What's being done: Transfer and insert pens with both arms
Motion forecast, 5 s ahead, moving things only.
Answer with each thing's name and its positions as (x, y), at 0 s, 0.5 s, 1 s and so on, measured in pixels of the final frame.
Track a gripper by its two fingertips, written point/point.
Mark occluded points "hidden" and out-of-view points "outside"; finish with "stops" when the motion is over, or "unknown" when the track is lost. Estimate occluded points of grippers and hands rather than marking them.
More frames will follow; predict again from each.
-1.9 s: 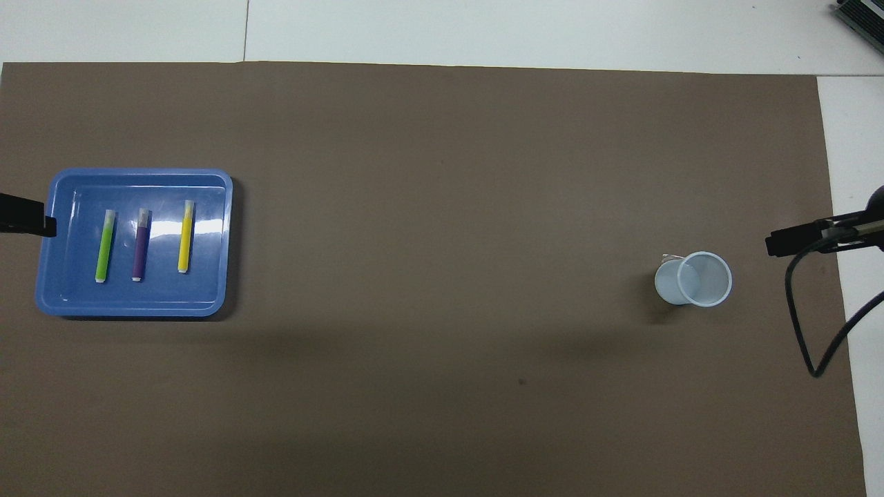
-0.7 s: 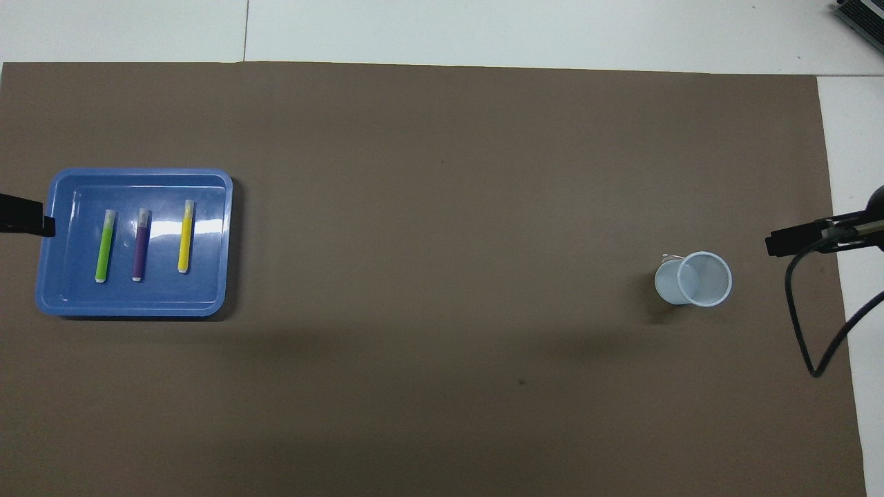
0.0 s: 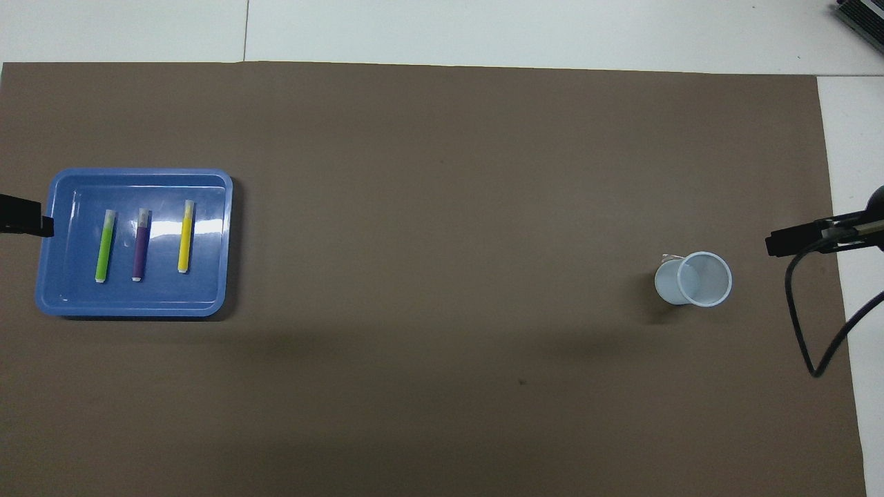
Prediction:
yellow pen: (185, 236) (185, 236) (185, 236) (185, 236) (185, 236) (185, 236) (185, 236) (191, 236) (185, 237) (164, 224) (196, 218)
robot's left gripper: (39, 226)/outside (71, 243)/outside (121, 255)/(58, 262) (162, 246)/(107, 251) (193, 239)/(143, 243) (204, 235)/(160, 238) (203, 221)/(165, 223) (196, 219)/(187, 219) (189, 221)/(180, 221) (157, 205)/(147, 207) (199, 197)/(192, 206)

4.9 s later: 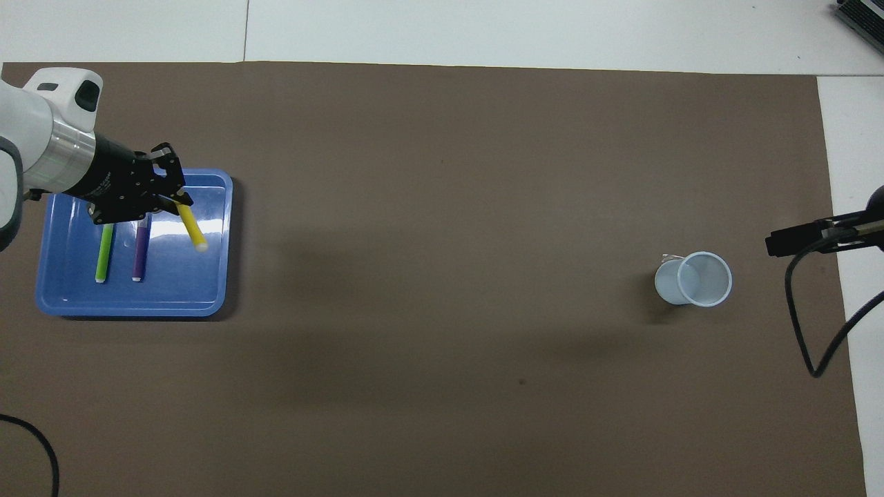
yellow pen: (186, 218) (230, 219) (264, 246) (298, 270) (336, 270) (334, 283) (334, 284) (337, 285) (340, 286) (420, 289) (525, 292)
robot's left gripper: (186, 198)/(177, 205) (228, 209)/(223, 221) (254, 249)/(251, 261) (300, 263)/(298, 275) (331, 263)/(331, 275) (338, 275)/(339, 287) (339, 275)/(340, 287) (341, 275)/(342, 287) (343, 276)/(344, 288) (357, 264)/(361, 314) (335, 247)/(328, 319)
robot's right gripper: (854, 232)/(778, 244) (858, 233)/(782, 244) (761, 234)/(694, 252) (602, 254)/(534, 248) (500, 264)/(435, 251) (407, 279)/(341, 261) (395, 274)/(340, 259) (378, 269)/(353, 262) (372, 267)/(360, 263) (394, 273)/(381, 271) (536, 271)/(524, 274)

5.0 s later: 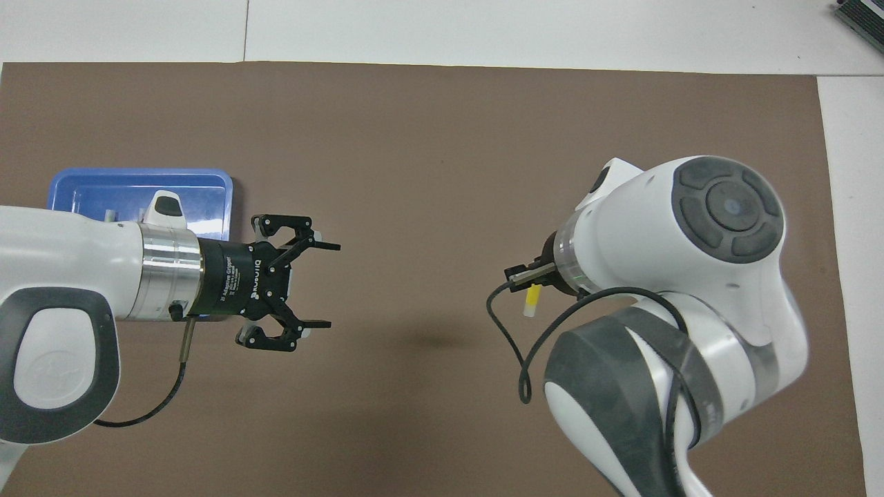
yellow pen: (535, 293) (695, 268) (692, 273) (689, 276) (689, 276) hidden hidden hidden hidden hidden hidden
purple pen: (141, 246) (141, 246) (141, 246) (141, 246) (141, 246) (141, 246) (141, 246) (141, 246) (142, 244) (140, 239) (166, 240)
robot's left gripper: (332, 247)/(324, 318) (239, 271)/(202, 322) (157, 290)/(102, 313) (117, 272)/(58, 277) (134, 247)/(79, 248) (143, 241)/(93, 238) (154, 244)/(109, 241) (151, 245)/(123, 243) (144, 240)/(134, 240) (138, 237)/(129, 237) (164, 230)/(156, 236)
robot's right gripper: (545, 271)/(533, 274) (695, 246)/(685, 253) (712, 251)/(704, 259) (728, 253)/(701, 278) (699, 252)/(664, 279) (650, 262)/(607, 281) (606, 279)/(561, 282) (584, 282)/(538, 278) (568, 284)/(522, 276) (559, 284)/(513, 271) (519, 282)/(469, 260)

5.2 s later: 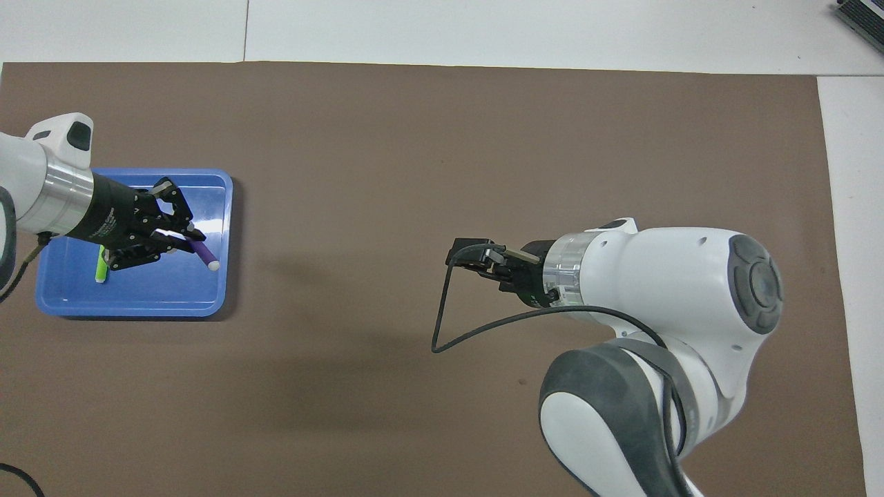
purple pen: (195, 244) (240, 255) (269, 272) (283, 279) (285, 281) (285, 283) (285, 283) (285, 283) (289, 284) (309, 285) (401, 282)
robot's left gripper: (198, 234)/(191, 243) (253, 243)/(250, 256) (283, 261)/(281, 275) (294, 274)/(292, 288) (295, 275)/(293, 288) (294, 275)/(292, 288) (295, 275)/(293, 288) (295, 274)/(294, 287) (298, 276)/(297, 290) (299, 271)/(296, 295) (283, 245)/(271, 318)
robot's right gripper: (501, 281)/(451, 258) (433, 278)/(382, 248) (360, 295)/(302, 265) (339, 300)/(281, 281) (337, 291)/(281, 275) (347, 275)/(298, 261) (346, 277)/(297, 263) (342, 281)/(294, 267) (321, 276)/(305, 271) (322, 275)/(309, 272) (397, 276)/(385, 275)

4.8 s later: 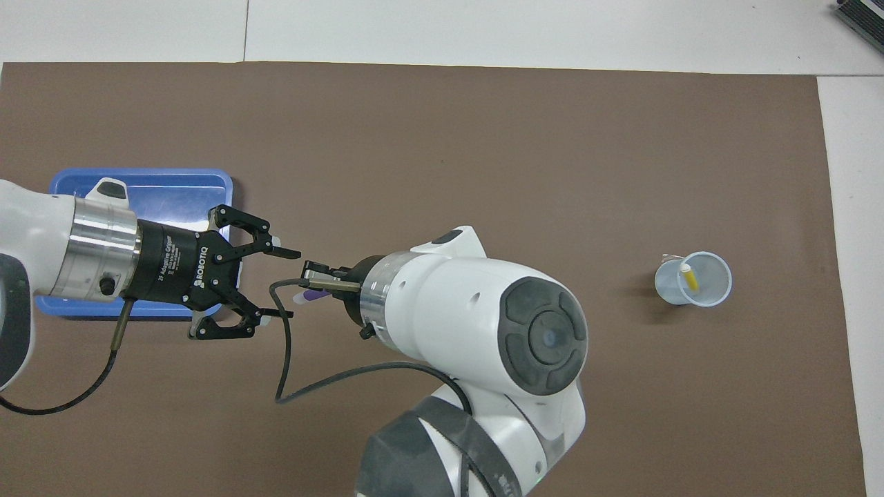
purple pen: (325, 290) (478, 275) (602, 262) hidden hidden (696, 283) hidden hidden hidden hidden hidden
green pen: hidden hidden (105, 246) (105, 246) (105, 246) (105, 246) (105, 246) (107, 247) (108, 248) (105, 251) (147, 260)
robot's left gripper: (293, 257)/(287, 308) (258, 249)/(240, 318) (176, 277)/(135, 324) (98, 291)/(41, 306) (93, 263)/(36, 262) (119, 250)/(68, 246) (125, 242)/(80, 238) (125, 241)/(92, 238) (110, 238)/(101, 237) (105, 240)/(96, 241) (146, 247)/(137, 254)
robot's right gripper: (340, 280)/(327, 277) (479, 273)/(467, 274) (650, 238)/(640, 244) (692, 256)/(685, 264) (728, 259)/(721, 268) (727, 262)/(705, 287) (692, 259)/(659, 287) (634, 272)/(597, 285) (568, 276)/(525, 278) (545, 281)/(502, 277) (501, 281)/(461, 266)

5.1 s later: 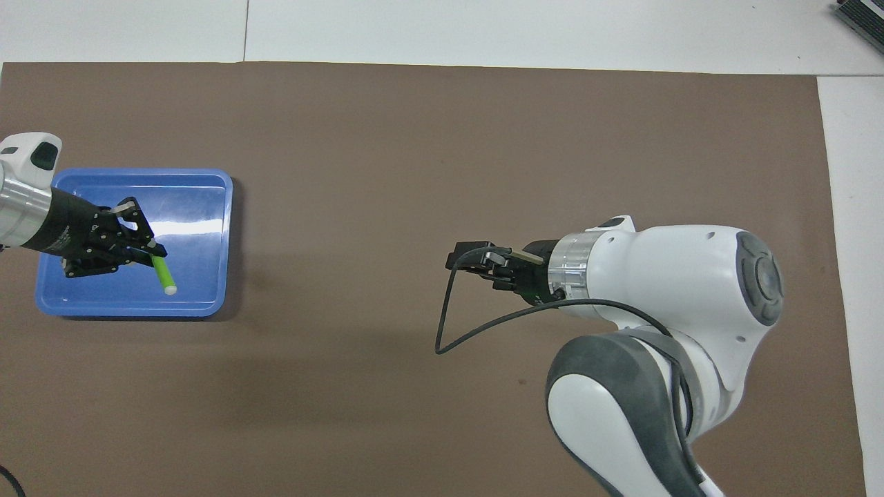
green pen: (157, 262) (214, 266) (245, 277) (268, 287) (276, 293) hidden hidden hidden hidden hidden hidden
robot's left gripper: (160, 250)/(152, 258) (219, 256)/(213, 268) (257, 269)/(254, 282) (278, 282)/(275, 295) (280, 289)/(277, 303) (281, 289)/(278, 303) (281, 289)/(278, 303) (285, 284)/(279, 312) (272, 266)/(251, 336) (203, 244)/(183, 310) (148, 228)/(131, 296)
robot's right gripper: (494, 280)/(451, 261) (458, 265)/(412, 241) (382, 278)/(330, 258) (328, 307)/(265, 297) (320, 300)/(274, 294) (315, 295)/(277, 289) (303, 293)/(290, 291) (308, 296)/(295, 294) (402, 294)/(390, 295) (606, 266)/(595, 272) (709, 262)/(701, 271)

